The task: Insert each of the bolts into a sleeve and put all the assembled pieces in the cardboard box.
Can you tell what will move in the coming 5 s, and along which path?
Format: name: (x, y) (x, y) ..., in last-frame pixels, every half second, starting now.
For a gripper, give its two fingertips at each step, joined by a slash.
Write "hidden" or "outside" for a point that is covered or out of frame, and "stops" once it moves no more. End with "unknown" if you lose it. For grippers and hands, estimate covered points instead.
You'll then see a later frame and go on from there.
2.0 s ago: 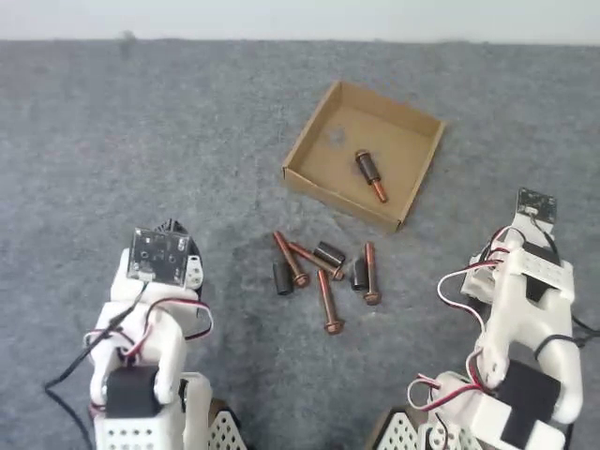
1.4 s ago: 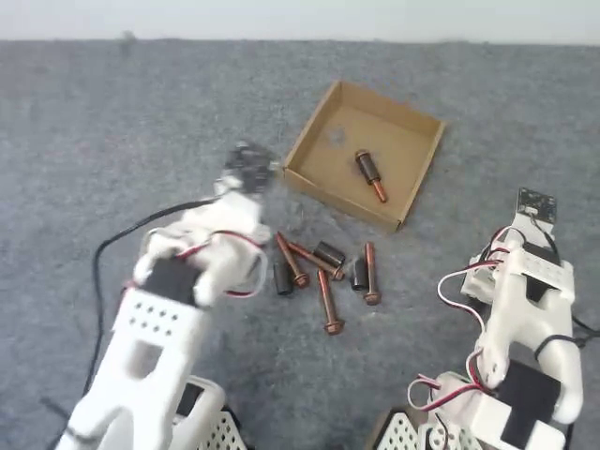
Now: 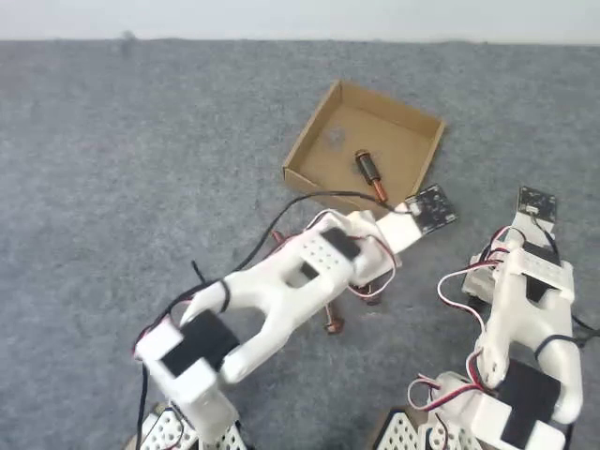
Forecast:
copper bolt: (291, 260) (291, 260) (291, 260) (287, 261) hidden hidden (274, 263) (274, 263) hidden hidden (274, 263)
copper bolt: hidden hidden hidden (304, 265) (294, 269) hidden (290, 270) (290, 270) hidden hidden hidden
copper bolt: (329, 303) (329, 303) (324, 304) (312, 309) (297, 315) (290, 318) hidden hidden hidden (288, 319) (288, 319)
copper bolt: (371, 274) (371, 274) (362, 271) (350, 274) (334, 288) (326, 296) hidden hidden hidden hidden hidden
black sleeve: hidden (282, 278) (282, 278) (277, 278) (267, 280) hidden (261, 280) stops
black sleeve: (359, 274) (359, 274) (354, 276) (351, 280) (326, 298) (315, 307) hidden hidden hidden (306, 309) (306, 309)
left gripper: (361, 253)/(369, 263) (369, 252)/(377, 262) (354, 249)/(362, 258) (333, 254)/(341, 262) (320, 269)/(329, 277) (316, 281)/(324, 291) (306, 297)/(309, 312) (314, 298)/(317, 312) (319, 288)/(323, 301) (322, 277)/(326, 289) (319, 278)/(320, 291)

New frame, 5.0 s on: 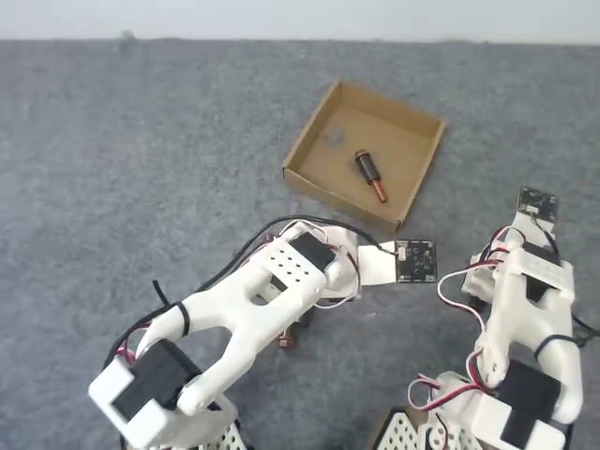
black sleeve: (478, 298) (478, 298) (478, 298) (478, 298) (478, 298) (478, 298) (478, 298) (473, 289) hidden hidden (389, 119)
left gripper: (319, 278)/(320, 291) (330, 272)/(331, 284) (335, 264)/(336, 278) (337, 262)/(338, 275) (338, 259)/(341, 272) (335, 244)/(342, 254) (285, 229)/(295, 234) (188, 225)/(200, 224) (156, 241)/(168, 238) (142, 245)/(154, 242) (144, 247)/(155, 243)
right gripper: (472, 292)/(488, 298) (472, 292)/(488, 298) (472, 292)/(488, 298) (472, 292)/(488, 298) (472, 292)/(488, 298) (472, 292)/(488, 298) (472, 292)/(488, 298) (467, 280)/(484, 286) (464, 188)/(482, 188) (434, 121)/(453, 118) (378, 115)/(399, 110)

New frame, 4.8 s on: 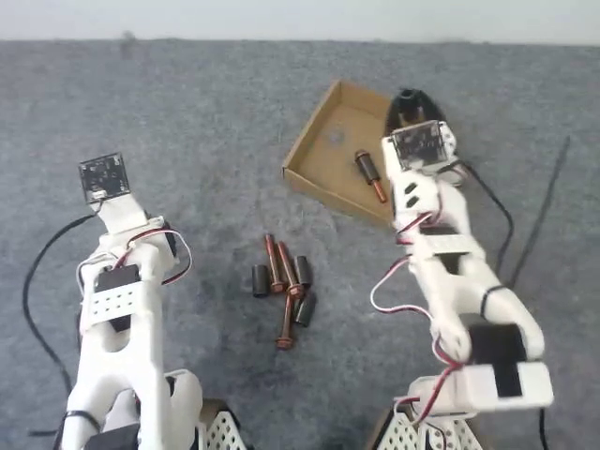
copper bolt: hidden hidden hidden hidden (187, 179) (203, 162) (236, 166) (263, 197) (272, 209) (272, 205) (273, 210)
black sleeve: (408, 103) (360, 143) (351, 199) (331, 212) (312, 225) (303, 237) (300, 244) (298, 246) (293, 249) (289, 253) (288, 253)
left gripper: (143, 247)/(155, 243) (145, 247)/(157, 243) (145, 247)/(157, 243) (160, 218)/(172, 216) (175, 190)/(187, 189) (197, 162)/(210, 160) (229, 168)/(243, 166) (256, 200)/(269, 199) (265, 213)/(279, 213) (265, 208)/(279, 208) (265, 214)/(279, 214)
right gripper: (397, 98)/(418, 93) (350, 142)/(370, 136) (340, 198)/(360, 193) (322, 213)/(340, 206) (303, 228)/(321, 220) (294, 240)/(311, 231) (291, 247)/(309, 239) (290, 249)/(307, 241) (285, 254)/(302, 244) (281, 257)/(297, 248) (280, 258)/(296, 248)

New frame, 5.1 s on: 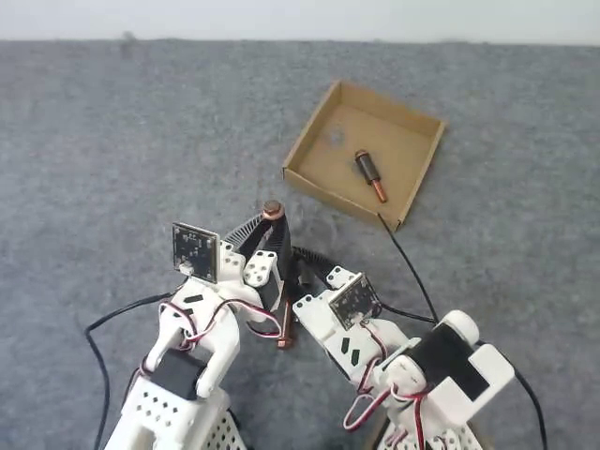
copper bolt: (273, 212) (274, 217) (275, 224) (277, 230) (290, 242) (296, 246) (296, 247) (309, 238) (325, 227) (356, 206) (397, 176)
black sleeve: (288, 253) (288, 252) (288, 251) (289, 250) (295, 250) (296, 249) (296, 249) (309, 241) (325, 229) (356, 207) (397, 177)
left gripper: (265, 216)/(279, 216) (266, 220)/(280, 220) (267, 228)/(281, 228) (269, 233)/(283, 233) (276, 239)/(304, 244) (264, 224)/(302, 229) (183, 202)/(198, 201) (154, 222)/(163, 220) (142, 253)/(151, 251) (139, 266)/(148, 264) (142, 267)/(150, 265)
right gripper: (280, 258)/(296, 248) (280, 257)/(296, 247) (280, 257)/(296, 247) (281, 255)/(297, 246) (288, 253)/(304, 244) (289, 252)/(306, 243) (288, 252)/(306, 243) (300, 243)/(320, 234) (316, 232)/(336, 223) (346, 209)/(367, 202) (386, 178)/(408, 175)

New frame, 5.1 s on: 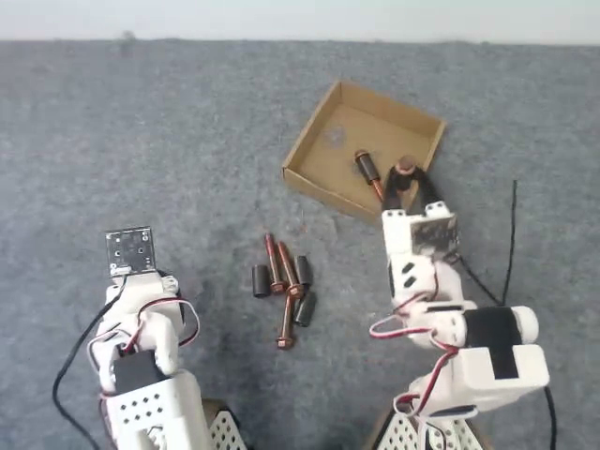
cardboard box: (364, 155) (364, 155) (364, 155) (364, 155) (364, 155) (364, 155) (364, 155) (363, 156) (361, 160) (358, 164) (355, 167)
copper bolt: (405, 171) (424, 151) (390, 168) (387, 176) (386, 176) hidden hidden (385, 177) (384, 179) (381, 182) (378, 185)
black sleeve: (405, 172) (424, 150) (390, 162) (386, 170) (385, 171) hidden hidden (384, 171) (380, 173) hidden hidden
right gripper: (394, 172)/(416, 170) (412, 143)/(435, 144) (381, 159)/(400, 157) (377, 166)/(399, 163) (372, 165)/(393, 161) (353, 190)/(366, 179) (337, 190)/(347, 180) (324, 193)/(332, 181) (327, 201)/(333, 189) (324, 205)/(331, 193) (319, 208)/(330, 197)

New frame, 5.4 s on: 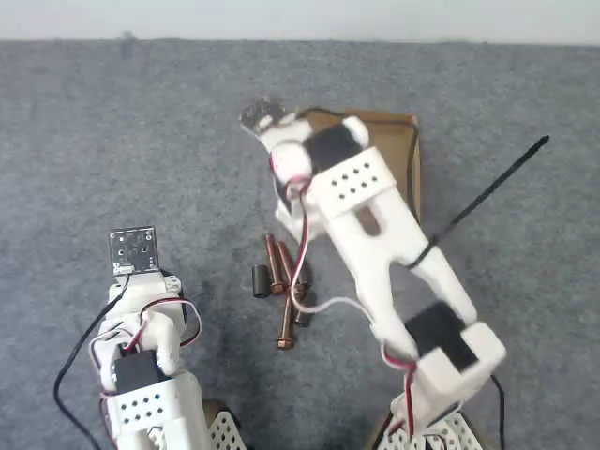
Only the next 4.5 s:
black sleeve: (306, 309) (306, 309) (305, 309) (304, 309) (304, 309) (305, 309) (321, 303) (368, 281) (418, 265) (429, 260)
left gripper: (145, 267)/(154, 265) (145, 267)/(154, 265) (145, 267)/(154, 265) (145, 267)/(154, 265) (145, 267)/(154, 265) (145, 267)/(154, 265) (145, 267)/(154, 265) (145, 267)/(154, 265) (138, 262)/(147, 260) (139, 246)/(147, 245)
right gripper: (316, 210)/(328, 200) (305, 264)/(323, 255) (295, 301)/(318, 293) (291, 308)/(317, 300) (294, 310)/(319, 302) (296, 310)/(316, 305) (312, 302)/(330, 298) (359, 278)/(378, 275) (411, 259)/(429, 261) (422, 253)/(440, 257)

